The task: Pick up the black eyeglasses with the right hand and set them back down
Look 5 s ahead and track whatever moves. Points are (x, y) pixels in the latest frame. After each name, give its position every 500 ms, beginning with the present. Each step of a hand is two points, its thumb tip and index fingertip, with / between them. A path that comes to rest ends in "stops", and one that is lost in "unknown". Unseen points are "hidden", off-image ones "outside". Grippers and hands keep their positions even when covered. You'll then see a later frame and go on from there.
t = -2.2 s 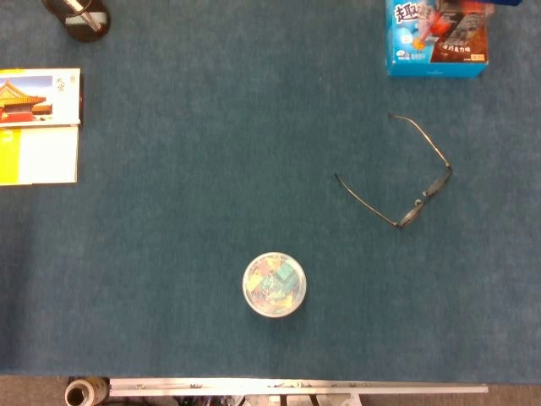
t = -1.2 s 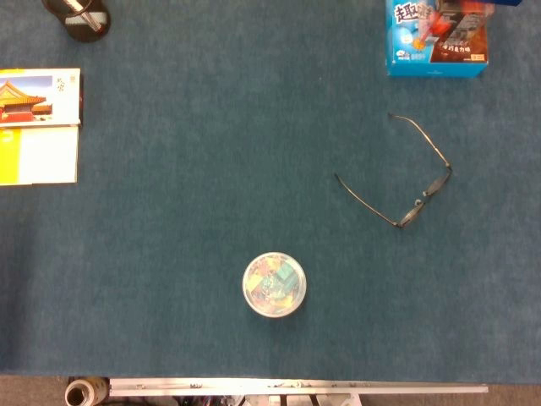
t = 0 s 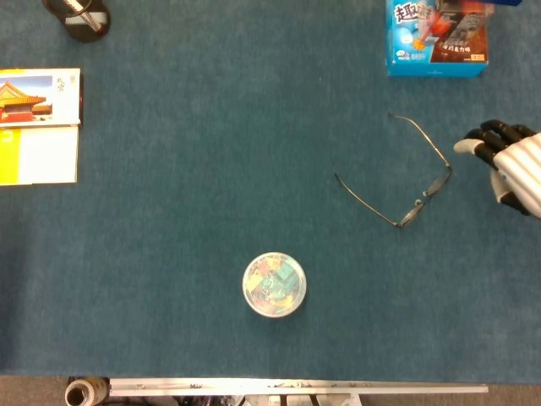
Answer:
black eyeglasses: (404, 178) (404, 178) (404, 178) (404, 178) (405, 179) (411, 184) (430, 197) (438, 201) stops
right robot hand: (494, 173)/(456, 148) (461, 185)/(423, 151) (442, 201)/(407, 179) (436, 207)/(408, 197) (435, 213)/(409, 204) (438, 216)/(415, 210) (443, 218)/(422, 215) (445, 219)/(426, 217) (445, 218)/(426, 216) (446, 214)/(427, 212) (450, 204)/(429, 201)

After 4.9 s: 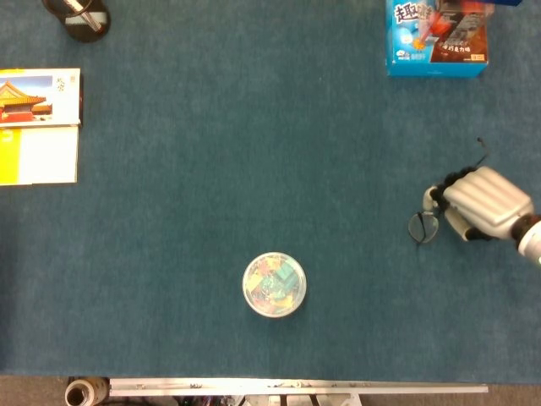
right robot hand: (447, 211)/(428, 209) (461, 179)/(434, 170) (412, 202)/(382, 189) (409, 222)/(373, 204) (414, 222)/(381, 203) (424, 213)/(393, 194) (432, 205)/(402, 186) (433, 200)/(406, 183) (434, 199)/(410, 180) (436, 199)/(412, 181) (438, 202)/(412, 183)

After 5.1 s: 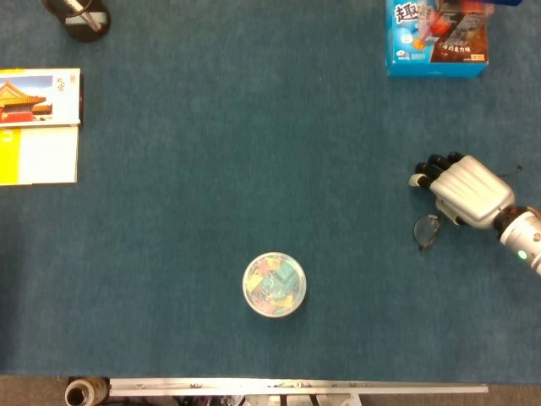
black eyeglasses: (449, 206) (440, 200) (442, 201) (442, 201) (442, 201) (442, 201) (441, 202) (439, 205) (437, 210) stops
right robot hand: (438, 202)/(412, 184) (436, 190)/(410, 170) (432, 174)/(403, 151) (442, 150)/(413, 118) (477, 123)/(451, 73) (486, 118)/(463, 66) (474, 131)/(453, 75) (459, 156)/(434, 98) (444, 182)/(413, 128) (433, 203)/(398, 155) (430, 212)/(394, 165)

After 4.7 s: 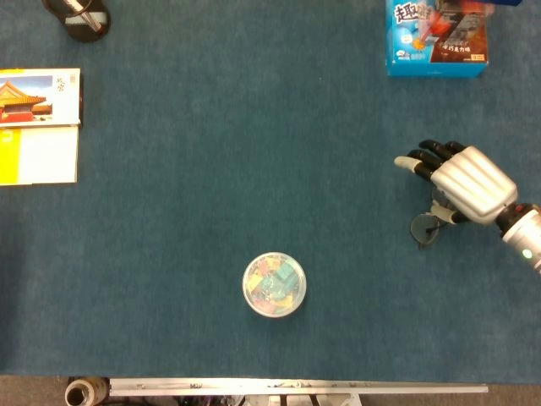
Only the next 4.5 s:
right robot hand: (432, 209)/(396, 162) (429, 214)/(393, 167) (429, 217)/(392, 171) (434, 207)/(399, 159) (432, 219)/(401, 173) (439, 224)/(403, 178) (448, 215)/(415, 166) (492, 180)/(471, 118) outside outside

